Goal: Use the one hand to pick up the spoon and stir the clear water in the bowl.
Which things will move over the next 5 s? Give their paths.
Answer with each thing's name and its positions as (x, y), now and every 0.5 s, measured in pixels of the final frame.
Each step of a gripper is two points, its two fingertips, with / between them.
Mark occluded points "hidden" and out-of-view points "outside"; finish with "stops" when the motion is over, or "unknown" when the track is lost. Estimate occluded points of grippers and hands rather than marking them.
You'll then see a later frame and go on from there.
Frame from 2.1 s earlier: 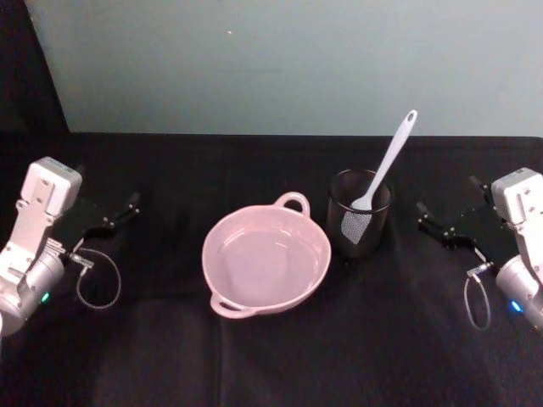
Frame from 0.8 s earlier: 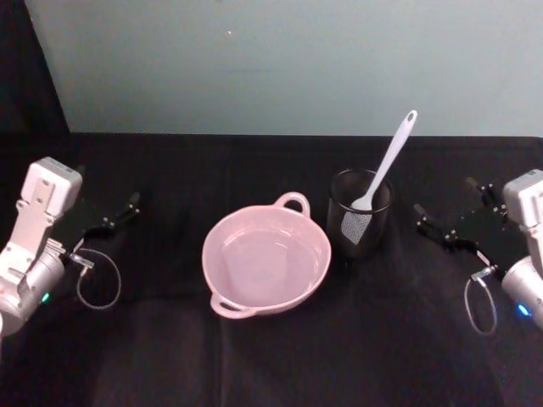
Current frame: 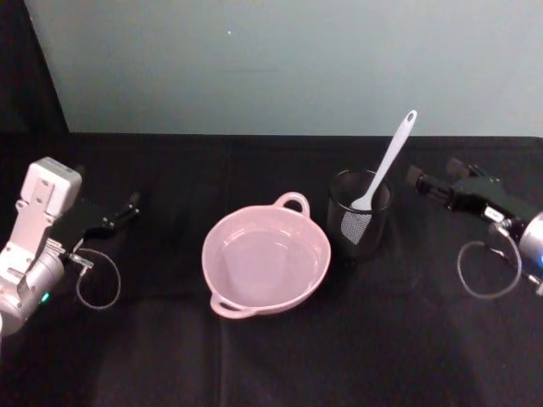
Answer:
white silicone spatula: (378, 179) (378, 179) (378, 179) (378, 179) (378, 179) (378, 179) (378, 179) (376, 178) (377, 174) (382, 154) (375, 122)
robot's right gripper: (410, 176)/(448, 166) (381, 146)/(414, 149) (369, 139)/(404, 143) (369, 137)/(403, 141) (366, 133)/(402, 136) (366, 132)/(401, 135) (372, 132)/(394, 134) (382, 134)/(388, 134) (382, 132)/(387, 132) (384, 111)/(390, 110) (378, 68)/(384, 66)

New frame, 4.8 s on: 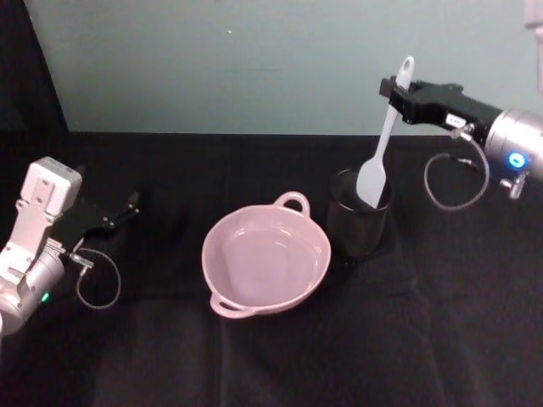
white silicone spatula: (385, 135) (361, 102) (304, 152) (280, 190) (271, 218) (251, 218) (252, 195) (274, 185) (276, 217) (244, 233) (246, 205)
robot's right gripper: (383, 88)/(389, 86) (357, 51)/(363, 49) (292, 100)/(297, 97) (265, 152)/(269, 147) (261, 178)/(265, 173) (240, 182)/(245, 178) (238, 152)/(243, 148) (261, 141)/(267, 137) (261, 180)/(265, 175) (224, 203)/(228, 198) (216, 163)/(222, 158)

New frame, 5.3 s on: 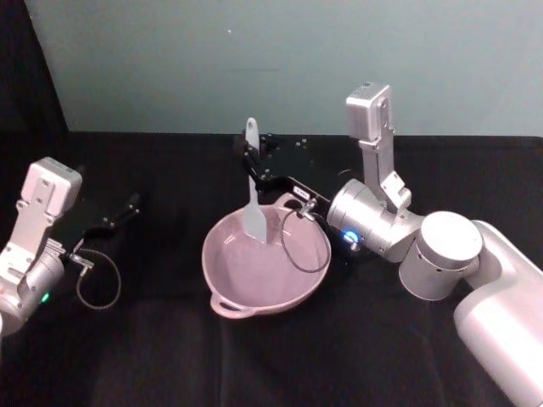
white silicone spatula: (254, 183) (253, 200) (252, 218) (258, 213) (269, 193) (273, 187) (270, 189) (267, 191) (274, 198) (267, 219) (255, 229)
robot's right gripper: (238, 142)/(243, 138) (263, 156)/(268, 151) (246, 182)/(251, 177) (229, 162)/(234, 158) (252, 145)/(257, 140) (261, 164)/(266, 160) (234, 184)/(239, 179) (237, 158)/(242, 154) (262, 154)/(268, 150) (248, 188)/(253, 183) (220, 185)/(225, 180)

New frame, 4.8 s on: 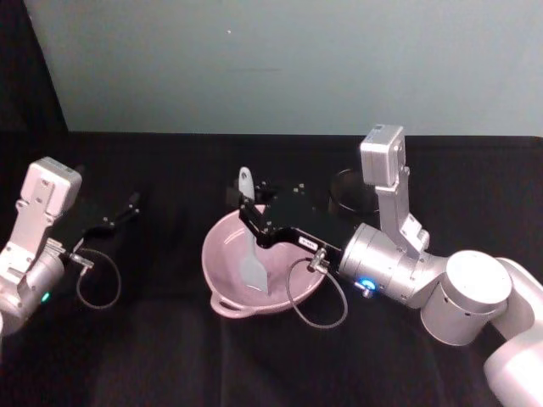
white silicone spatula: (250, 233) (262, 222) (274, 211) (286, 199) (276, 197) (267, 195) (280, 174) (303, 142) (337, 126) (368, 124) (388, 133)
robot's right gripper: (229, 195)/(234, 189) (222, 164)/(227, 160) (247, 144)/(253, 140) (270, 161)/(275, 157) (241, 180)/(246, 175) (246, 154)/(252, 150) (269, 129)/(274, 125) (293, 94)/(299, 90) (357, 60)/(363, 59) (395, 64)/(400, 64) (400, 80)/(405, 81)

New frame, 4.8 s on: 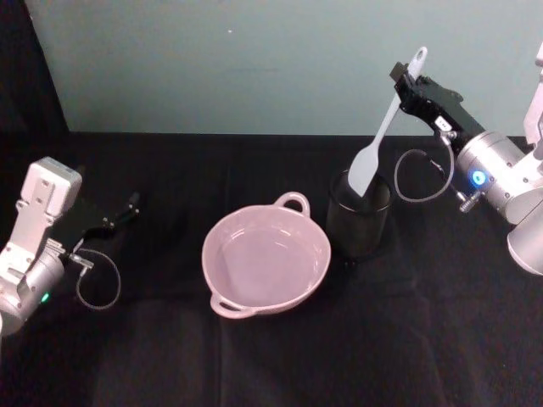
white silicone spatula: (386, 124) (390, 146) (391, 158) (390, 167) (388, 175) (387, 178) stops
robot's right gripper: (396, 72)/(401, 72) (402, 96)/(407, 97) (403, 113)/(408, 114) (408, 119)/(413, 120) (401, 127)/(406, 128) (399, 131)/(404, 132) (394, 128)/(407, 130) (386, 126)/(416, 132) (392, 137)/(429, 143) (413, 154)/(449, 160) (444, 153)/(487, 157)

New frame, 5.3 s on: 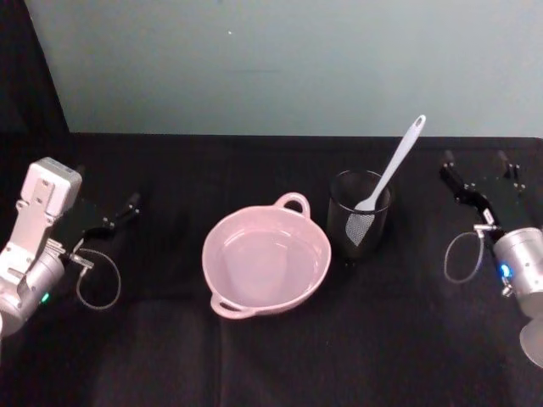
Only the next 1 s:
robot's right gripper: (446, 156)/(496, 156) (431, 166)/(482, 161) (431, 165)/(482, 160)

